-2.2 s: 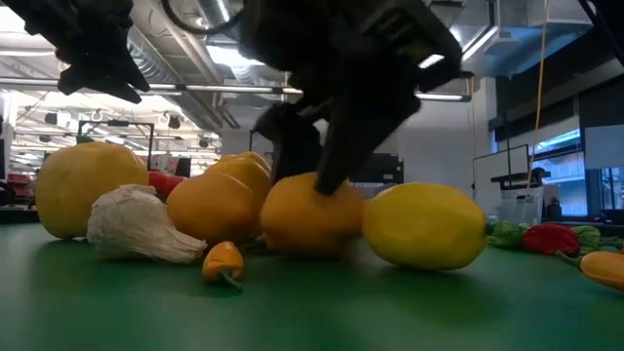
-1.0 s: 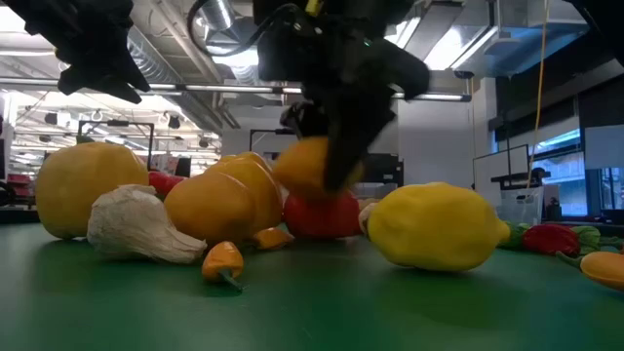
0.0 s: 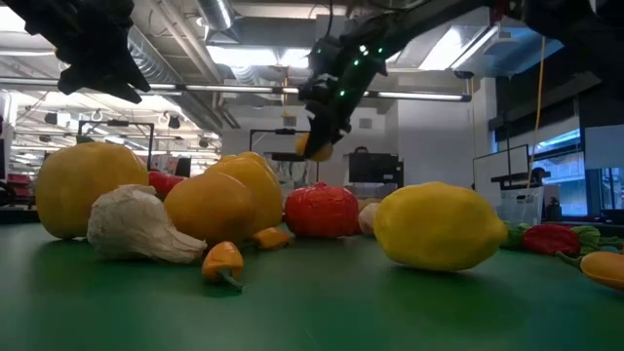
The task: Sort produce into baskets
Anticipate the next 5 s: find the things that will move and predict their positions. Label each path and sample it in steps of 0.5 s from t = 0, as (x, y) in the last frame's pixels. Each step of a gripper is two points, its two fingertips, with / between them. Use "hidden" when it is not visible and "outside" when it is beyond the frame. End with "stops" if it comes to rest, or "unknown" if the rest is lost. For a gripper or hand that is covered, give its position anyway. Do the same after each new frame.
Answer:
orange citrus fruit: (314, 146) (323, 157) hidden hidden hidden hidden hidden hidden hidden hidden hidden
yellow lemon: (439, 226) (439, 226) (439, 226) (439, 226) (439, 226) (439, 226) (439, 226) (439, 226) (452, 226) (486, 226) (483, 215)
robot's right gripper: (305, 159)/(312, 160) (314, 167)/(322, 169) (315, 182)/(324, 184) (315, 182)/(326, 185) (331, 72)/(332, 96) (370, 18)/(364, 59) (380, 32)/(389, 86) (398, 90)/(411, 141) (376, 153)/(408, 185) (407, 210)/(438, 226) (440, 243)/(470, 252)

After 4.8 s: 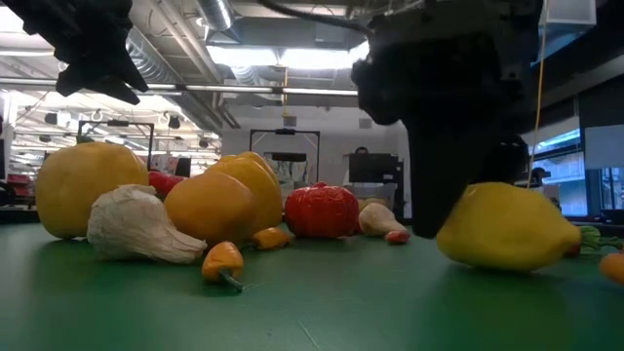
yellow lemon: (506, 226) (449, 198) (392, 170) (348, 148) (357, 154) (366, 160) (369, 172) (372, 186) (373, 197) stops
robot's right gripper: (423, 236)/(456, 249) (469, 265)/(493, 268) (395, 201)/(411, 209) (335, 156)/(343, 159) (358, 166)/(367, 167) (359, 168)/(368, 169) (359, 173)/(370, 172) (343, 132)/(352, 143) (323, 81)/(312, 96) (242, 39)/(250, 72) (173, 127)/(221, 151)

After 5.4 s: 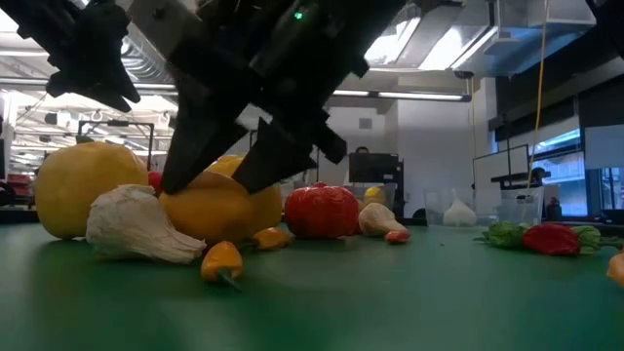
orange citrus fruit: (206, 210) (203, 196) (200, 182) (202, 146) (235, 59) (300, 114) (334, 152) (350, 183) (355, 191) stops
robot's right gripper: (171, 190)/(226, 202) (179, 230)/(231, 235) (192, 228)/(226, 232) (164, 109)/(198, 124) (233, 53)/(251, 62) (294, 116)/(305, 118) (332, 165)/(342, 165) (334, 165)/(349, 168) (334, 70)/(333, 97) (339, 126)/(326, 146) (343, 168)/(329, 185)

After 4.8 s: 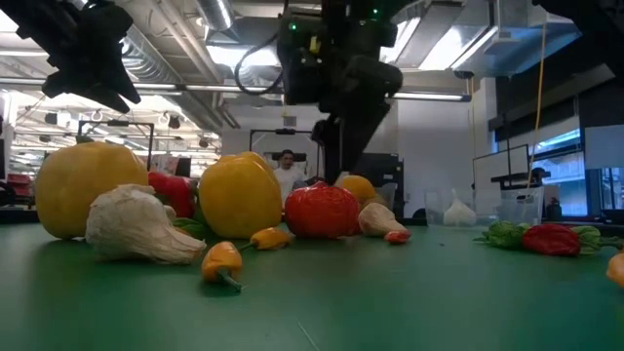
red tomato: (322, 212) (320, 212) (323, 211) (326, 211) (328, 210) (287, 142) (250, 117) (237, 146) hidden hidden hidden
robot's right gripper: (346, 170)/(332, 185) (314, 137)/(304, 156) (321, 156)/(300, 167) (325, 216)/(305, 218) (325, 228)/(313, 226) (281, 151)/(281, 158) (226, 107)/(242, 116) (215, 143)/(234, 156) (212, 139)/(234, 152) (228, 86)/(242, 108) (252, 92)/(244, 114)

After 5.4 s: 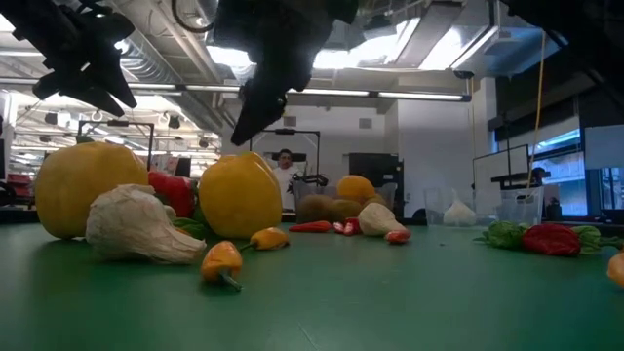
yellow bell pepper: (240, 196) (239, 198) (238, 191) (231, 148) (224, 105) (223, 58) (240, 2) (237, 0) hidden hidden hidden
robot's left gripper: (124, 116)/(135, 108) (124, 116)/(135, 108) (124, 116)/(134, 108) (123, 117)/(134, 109) (130, 112)/(139, 104) (173, 61)/(173, 39) (210, 17)/outside (217, 9)/outside outside outside outside
robot's right gripper: (245, 120)/(240, 146) (228, 182)/(231, 185) (250, 217)/(249, 214) (240, 209)/(244, 208) (212, 127)/(221, 136) (232, 32)/(241, 48) outside outside outside outside outside

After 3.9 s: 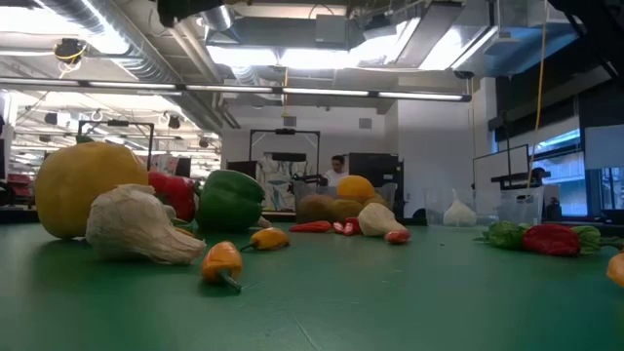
green bell pepper: (230, 202) (230, 202) (230, 202) (230, 202) (230, 202) (238, 200) (257, 195) (290, 196) (293, 201) stops
long orange chili pepper: (271, 238) (271, 238) (271, 238) (271, 238) (271, 238) (271, 238) (271, 238) (338, 250) (348, 252) stops
red bell pepper: (168, 197) (168, 197) (168, 197) (168, 197) (168, 197) (164, 197) (155, 197) stops
robot's left gripper: outside outside outside (229, 1)/outside outside outside outside (162, 48)/(176, 16) (113, 114)/(148, 93) (106, 128)/(143, 106) (105, 129)/(143, 106)
robot's right gripper: outside outside outside outside outside outside outside (279, 7)/(281, 26) (248, 33)/(250, 50) (163, 71)/(178, 90) (125, 140)/(152, 149)

